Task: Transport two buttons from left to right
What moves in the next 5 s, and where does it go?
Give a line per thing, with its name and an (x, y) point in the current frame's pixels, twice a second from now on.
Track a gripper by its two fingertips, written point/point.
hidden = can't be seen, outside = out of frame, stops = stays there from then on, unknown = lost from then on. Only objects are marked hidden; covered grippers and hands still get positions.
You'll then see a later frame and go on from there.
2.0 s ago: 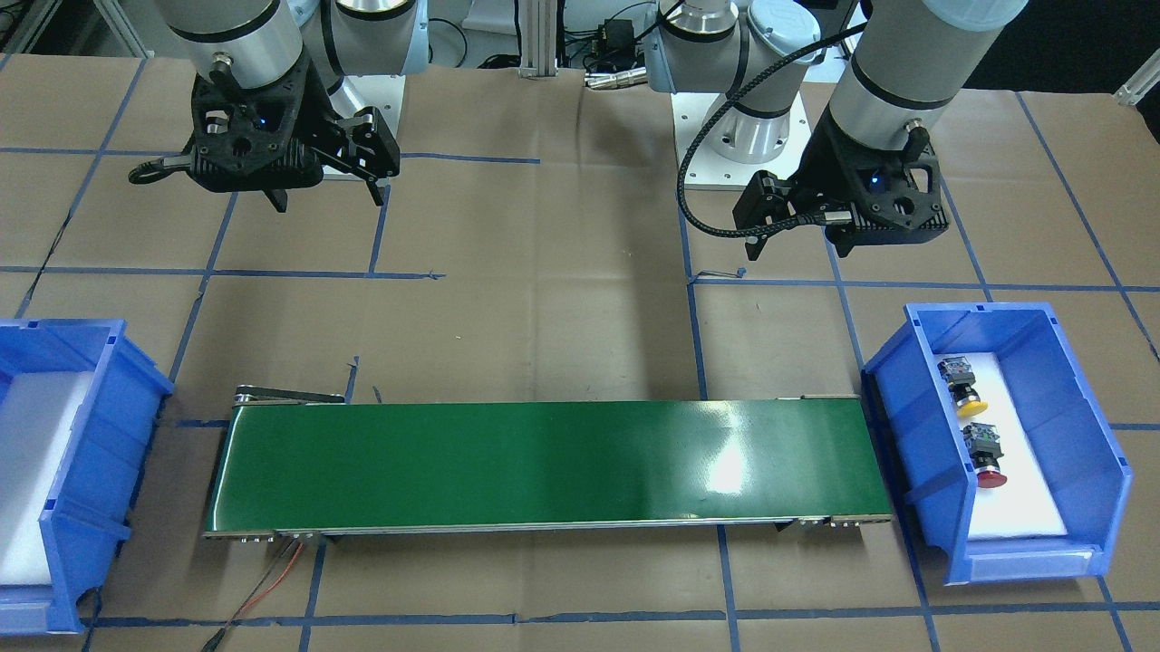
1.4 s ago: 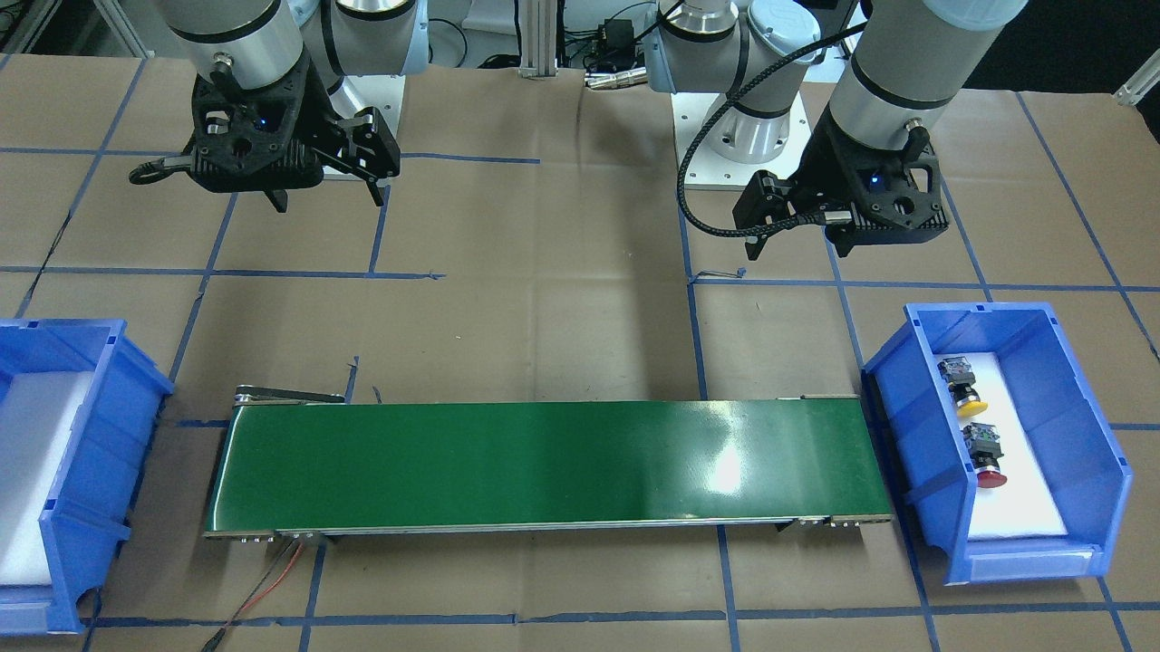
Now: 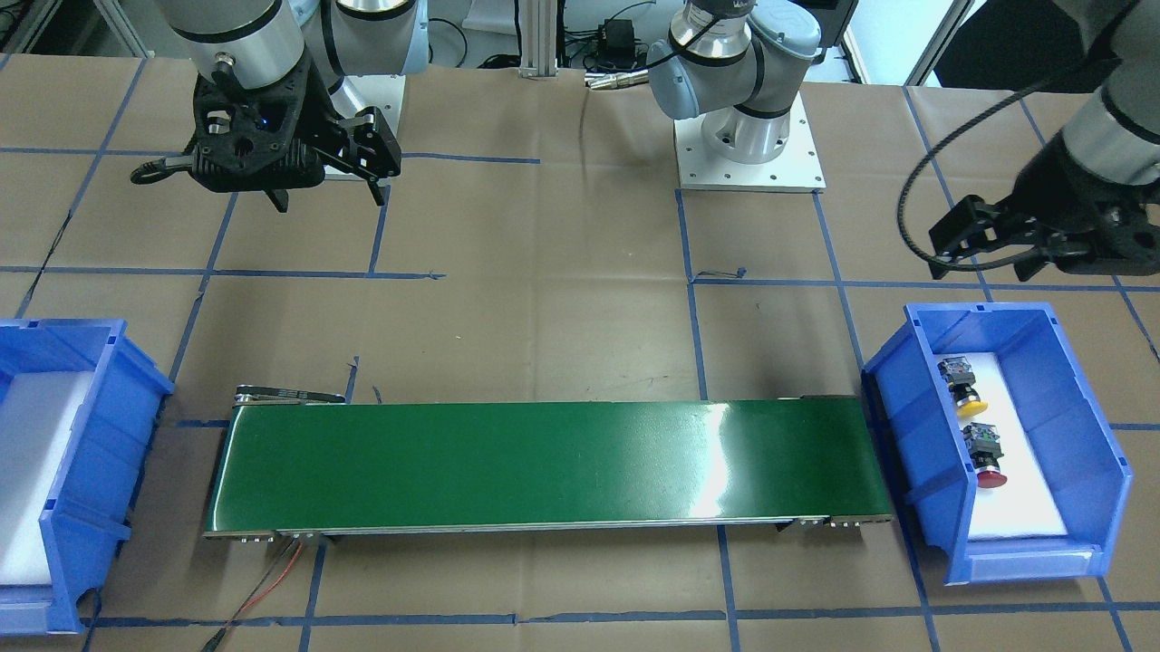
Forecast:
yellow push button: (962, 386) (962, 386) (962, 386) (962, 386) (962, 386) (962, 386) (964, 386) (966, 387) (980, 383) (1023, 368) (1066, 353)
robot's left gripper: (1010, 275)/(932, 274) (1095, 282)/(1024, 281) (1085, 308)/(1017, 307) (1040, 344)/(976, 344) (1017, 373)/(956, 372) (1001, 386)/(939, 383) (984, 391)/(924, 389) (980, 392)/(931, 392) (975, 393)/(949, 394) (1029, 382)/(1001, 382) (1067, 360)/(1034, 359)

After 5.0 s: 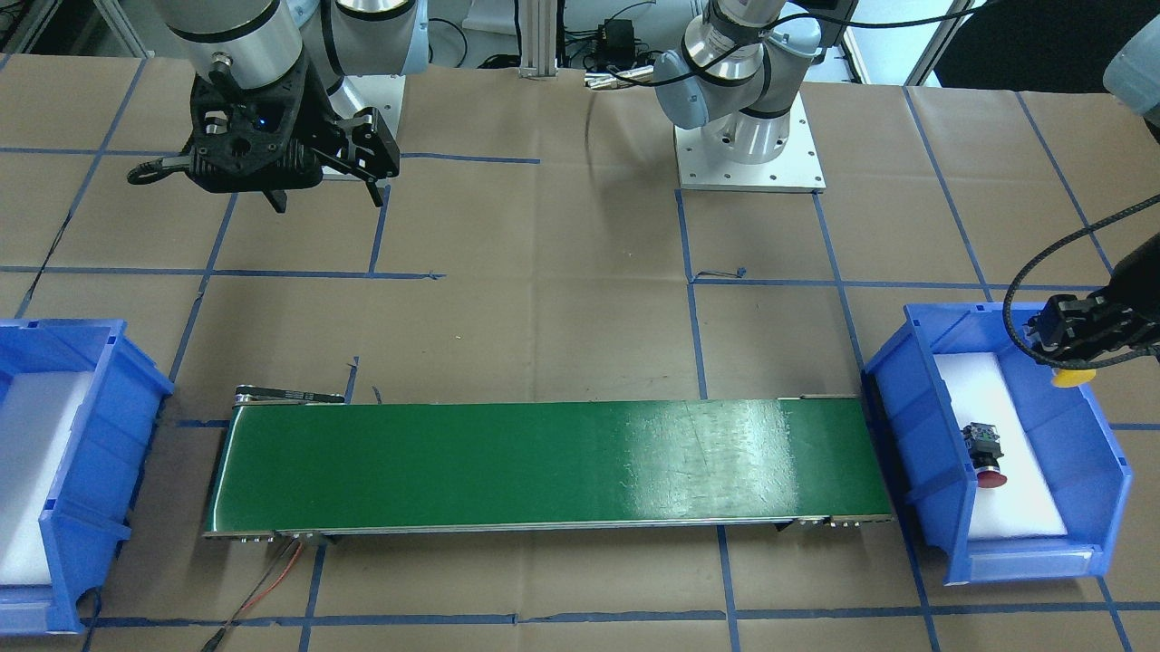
yellow push button: (1066, 353) (957, 391) (849, 429) (783, 449) (772, 446) (753, 448) (735, 449) (717, 449) (700, 450) (682, 451) (664, 451)
robot's left gripper: (1067, 360)/(1034, 359) (942, 403)/(908, 402) (822, 449)/(790, 450) (792, 448)/(762, 448) (789, 449)/(756, 449) (835, 449)/(761, 450) (875, 387)/(792, 387) (960, 379)/(876, 377) (1074, 379)/(993, 374) (1100, 387)/(1026, 384) (1071, 434)/(1002, 433)

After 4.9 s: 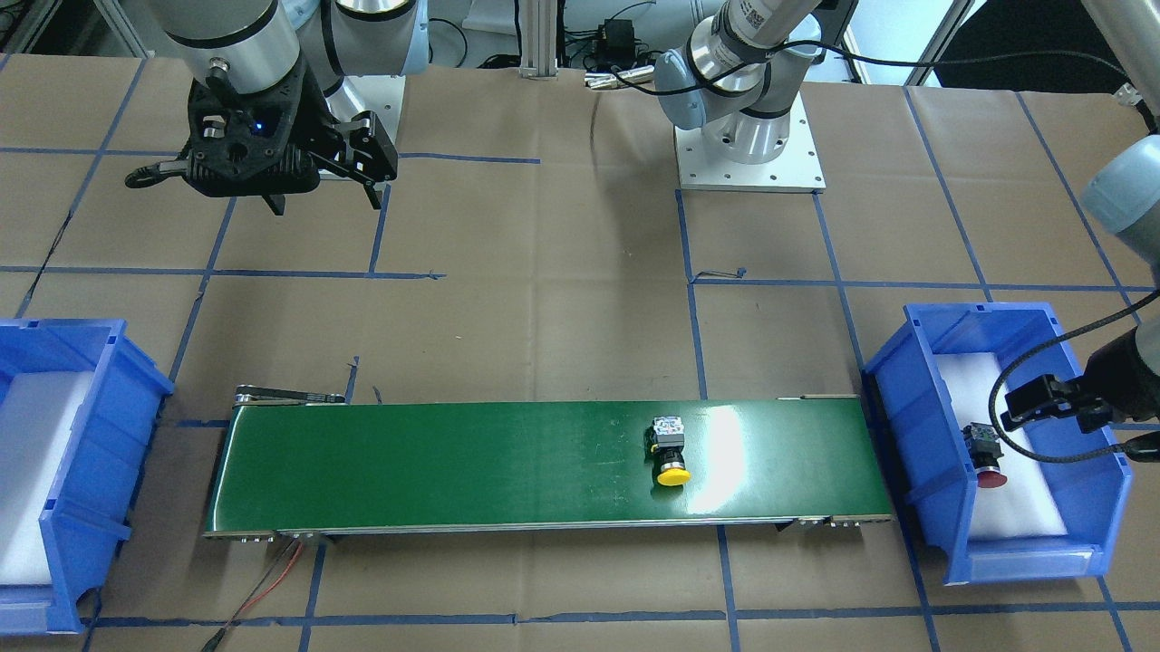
yellow push button: (669, 451) (652, 452) (635, 452) (617, 453) (598, 453) (580, 453) (563, 454) (546, 454) (530, 455) (509, 455) (486, 455)
red push button: (984, 455) (984, 455) (984, 455) (985, 455) (991, 456) (1019, 437) (1055, 411) (1091, 384) (1071, 391) (975, 408) (854, 426)
robot's left gripper: (1080, 422)/(1009, 421) (1049, 450)/(983, 449) (1019, 456)/(956, 454) (1014, 458)/(955, 457) (1005, 463)/(978, 463) (1039, 456)/(1010, 455) (1097, 403)/(1065, 402) (1114, 385)/(1081, 384) (1065, 402)/(1033, 402) (958, 416)/(924, 419) (874, 426)/(841, 432)

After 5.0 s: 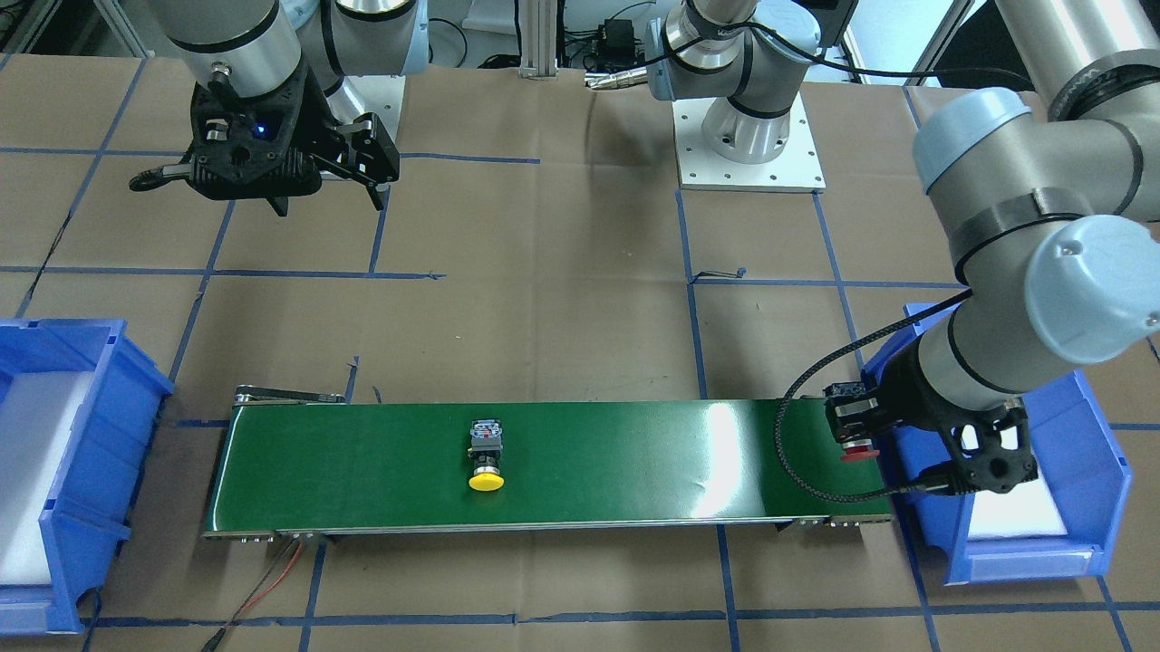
yellow push button: (486, 455) (469, 455) (452, 456) (433, 456) (412, 456) (391, 456) (372, 457) (353, 458) (333, 458) (293, 451) (252, 444)
red push button: (854, 426) (830, 436) (806, 447) (783, 453) (762, 453) (741, 453) (722, 454) (705, 455) (687, 456) (669, 456) (651, 456)
robot's left gripper: (874, 426)/(841, 432) (829, 450)/(800, 456) (814, 454)/(785, 459) (841, 452)/(775, 463) (863, 412)/(790, 423) (833, 306)/(754, 312) (835, 271)/(755, 273) stops
robot's right gripper: (379, 207)/(292, 212) (378, 207)/(291, 212) (378, 207)/(290, 212) (378, 207)/(291, 212) (381, 243)/(294, 249) (355, 342)/(270, 343) (329, 416)/(245, 415) (360, 452)/(281, 453) (372, 461)/(296, 463) (370, 452)/(305, 453) (325, 450)/(292, 450)

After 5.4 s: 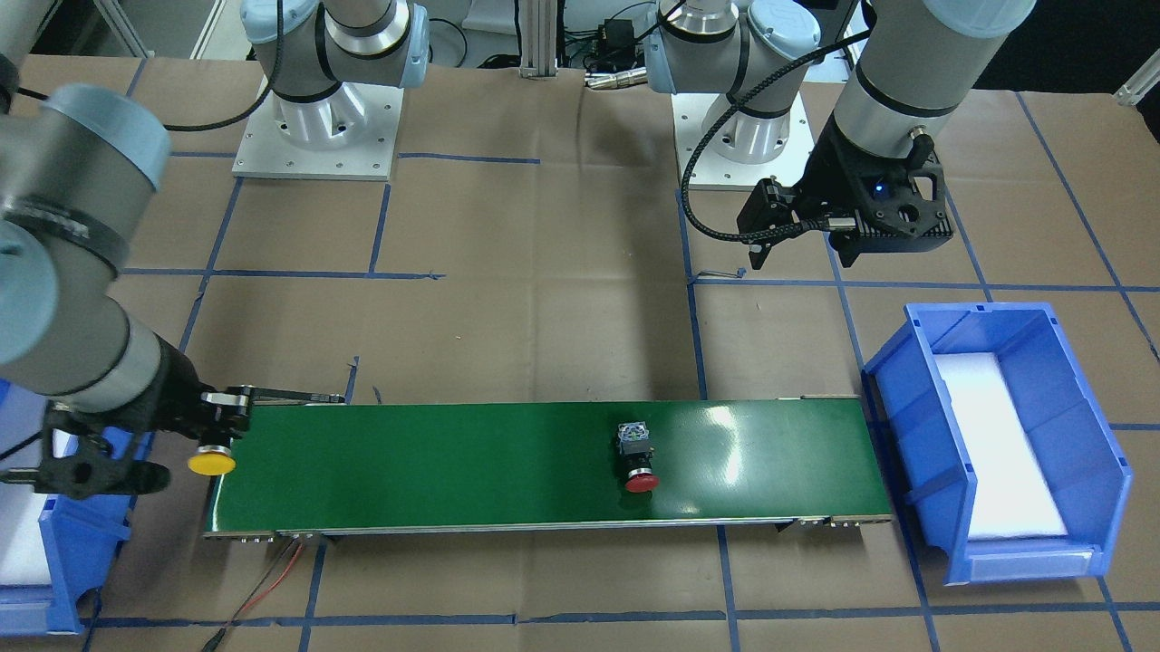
yellow push button: (217, 438) hidden hidden hidden hidden hidden (53, 418) stops
red push button: (636, 456) (620, 457) (603, 458) (586, 458) (567, 458) (548, 458) (530, 458) (513, 459) (495, 460) (474, 460) (455, 460)
robot's right gripper: (236, 429)/(198, 428) (3, 380)/outside outside (26, 409)/outside (69, 416)/(38, 414) (70, 413)/(40, 410) (87, 410)/(25, 405) (47, 413)/outside (3, 376)/outside (185, 366)/(81, 369) (308, 360)/(213, 365)

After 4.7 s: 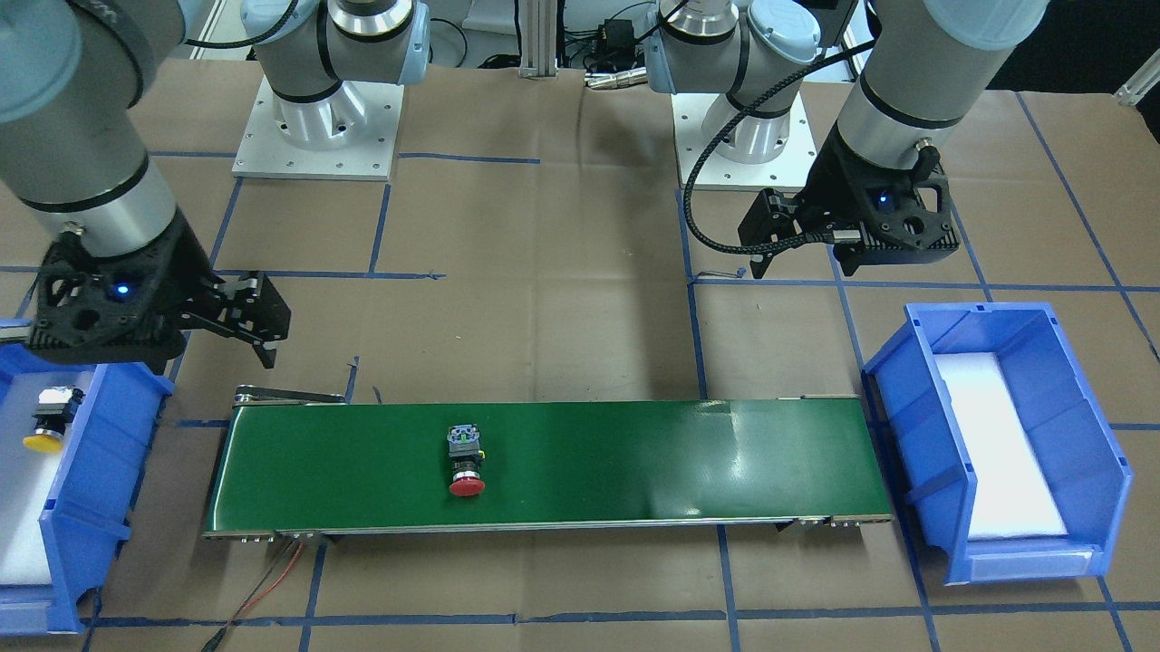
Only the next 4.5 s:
red push button: (466, 460) (447, 461) (429, 461) (411, 462) (393, 462) (376, 462) (364, 462) (320, 467) (212, 456) (31, 420)
robot's right gripper: (266, 362)/(166, 367) (319, 362)/(226, 366) (340, 377)/(255, 382) (373, 419)/(295, 421) (390, 446)/(316, 443) (406, 454)/(334, 451) (397, 448)/(330, 444) (362, 455)/(329, 453) (234, 438)/(196, 437) (64, 400)/(21, 399)

